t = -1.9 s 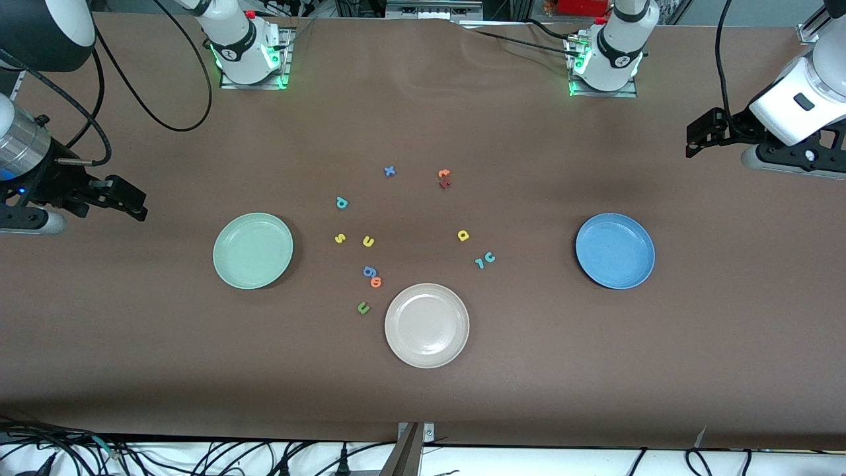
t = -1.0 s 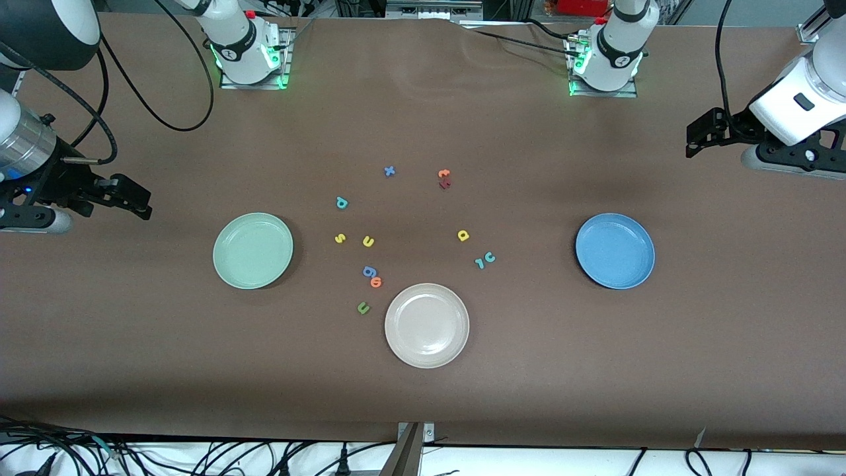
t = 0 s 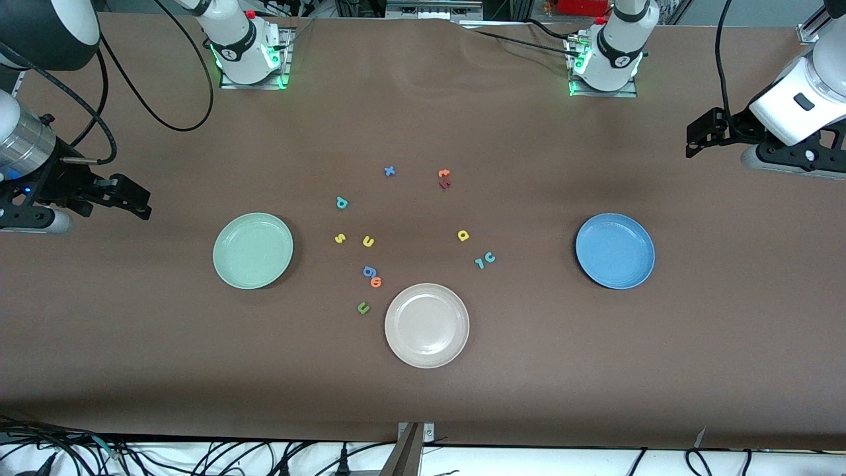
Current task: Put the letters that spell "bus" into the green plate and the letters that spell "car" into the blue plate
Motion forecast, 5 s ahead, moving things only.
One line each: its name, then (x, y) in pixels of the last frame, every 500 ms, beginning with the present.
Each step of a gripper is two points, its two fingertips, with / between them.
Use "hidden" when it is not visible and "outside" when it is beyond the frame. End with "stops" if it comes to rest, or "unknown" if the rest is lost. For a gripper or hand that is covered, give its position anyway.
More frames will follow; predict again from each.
robot's left gripper: (689, 153)/(742, 160) (689, 153)/(742, 160) (689, 153)/(742, 160) (689, 153)/(742, 160) (689, 152)/(742, 160) (689, 152)/(742, 160) (689, 152)/(742, 160) (688, 152)/(742, 160) (690, 151)/(744, 159) (690, 151)/(743, 158) (665, 153)/(715, 164)

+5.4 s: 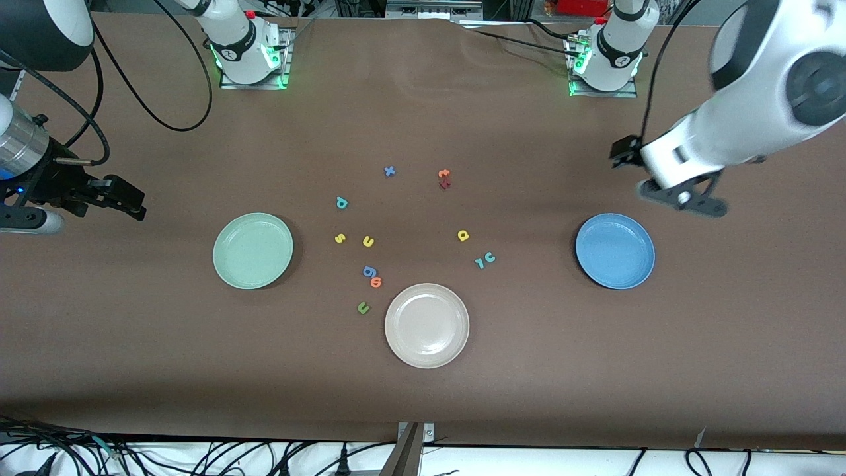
robot's left gripper: (616, 165)/(661, 179) (550, 231)/(588, 246) (492, 249)/(522, 270) (471, 245)/(494, 266) (477, 244)/(497, 264) (487, 253)/(494, 260) (510, 248)/(518, 255) (587, 262)/(593, 271) (595, 257)/(608, 276) (556, 241)/(582, 266) (481, 226)/(515, 237)
robot's right gripper: (88, 213)/(141, 216) (90, 213)/(143, 216) (124, 213)/(174, 214) (195, 224)/(240, 228) (262, 238)/(297, 252) (306, 227)/(333, 249) (327, 226)/(350, 250) (332, 229)/(352, 253) (338, 230)/(356, 252) stops

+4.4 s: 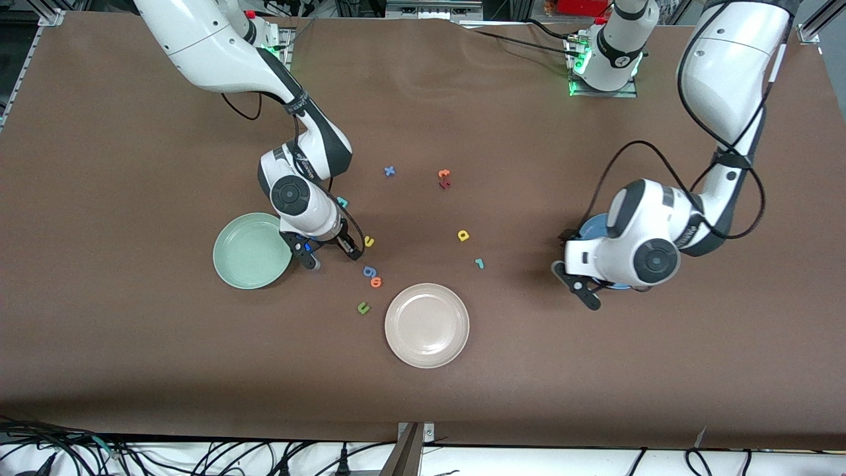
yellow letter a: (463, 235) hidden hidden hidden hidden hidden hidden hidden hidden (600, 259) (600, 259)
robot's left gripper: (565, 243)/(589, 269) (490, 226)/(523, 239) (446, 225)/(479, 232) (453, 230)/(482, 236) (460, 233)/(471, 235) (469, 238)/(480, 240) (529, 240)/(540, 244) (586, 246)/(597, 252) (588, 242)/(612, 257) (526, 230)/(559, 245) (480, 252)/(514, 262)
robot's right gripper: (338, 230)/(356, 251) (339, 230)/(356, 250) (344, 236)/(353, 247) (341, 236)/(352, 249) (339, 238)/(348, 250) (340, 242)/(345, 248) (324, 245)/(330, 250) (280, 243)/(288, 246) (238, 245)/(245, 248) (243, 244)/(256, 249) (272, 231)/(302, 249)

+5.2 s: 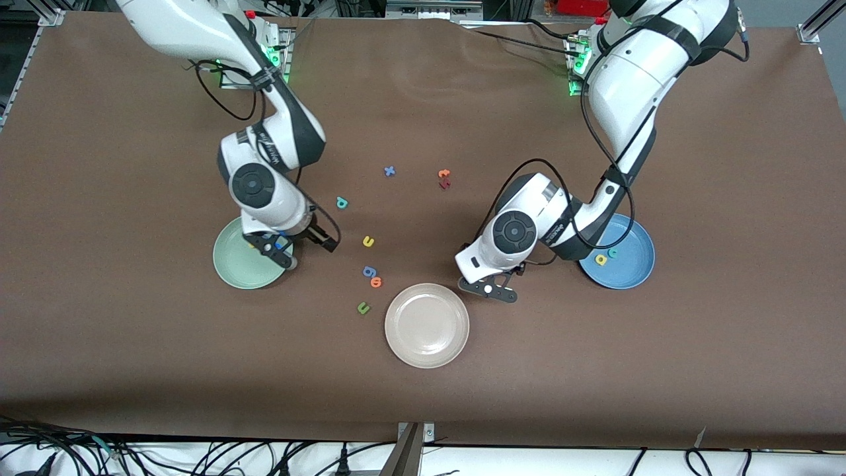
teal letter b: (341, 202) hidden hidden hidden hidden hidden hidden hidden hidden hidden (242, 238)
robot's left gripper: (471, 257)/(505, 267) (466, 257)/(494, 267) (475, 260)/(481, 263) (491, 257)/(497, 259) (564, 263)/(569, 266) (606, 252)/(611, 255) (610, 240)/(619, 248) (594, 233)/(622, 257) (595, 238)/(628, 263) (617, 232)/(656, 257) (656, 242)/(705, 263)
robot's right gripper: (299, 225)/(327, 245) (328, 212)/(353, 232) (339, 200)/(365, 218) (332, 196)/(357, 215) (340, 202)/(354, 213) (342, 204)/(350, 210) (304, 214)/(313, 219) (241, 233)/(251, 237) (238, 233)/(259, 241) (287, 227)/(316, 243) (340, 229)/(365, 247)

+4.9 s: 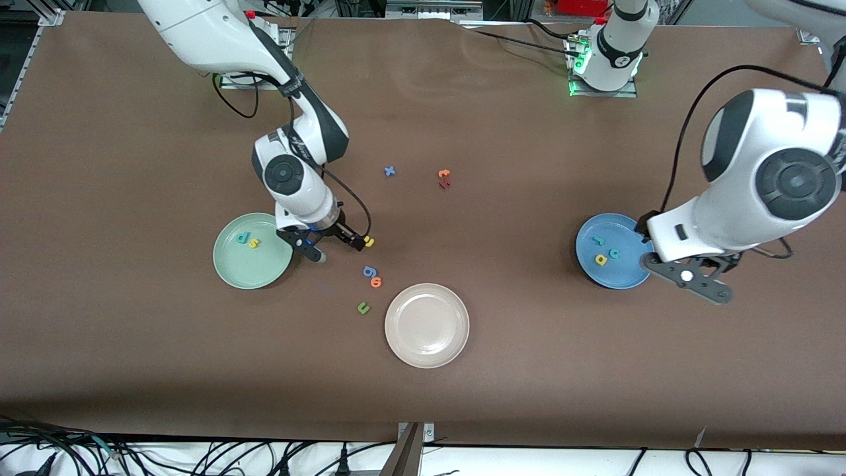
yellow letter u: (368, 241) hidden hidden hidden hidden hidden hidden hidden (246, 249) stops
robot's left gripper: (647, 238)/(694, 260) (666, 222)/(716, 234) (666, 190)/(718, 201) (689, 171)/(744, 181) (699, 169)/(753, 177) stops
robot's right gripper: (333, 228)/(359, 246) (352, 235)/(376, 253) (360, 240)/(384, 259) (362, 241)/(382, 257) (369, 247)/(381, 256) (372, 249)/(380, 255) (331, 248)/(340, 254) (250, 255)/(260, 259) (236, 251)/(258, 258) (199, 250)/(236, 262) (117, 238)/(163, 246)

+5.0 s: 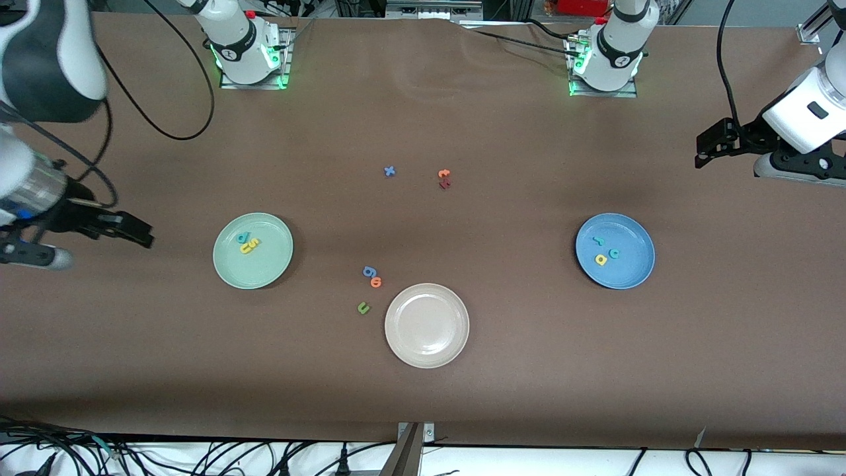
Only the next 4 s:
robot's right gripper: (107, 236)/(154, 244) (42, 213)/(94, 222) (46, 193)/(98, 202) (43, 183)/(97, 192) (38, 172)/(91, 182) (56, 158)/(106, 167) (53, 168)/(103, 176) (53, 171)/(104, 179) unknown

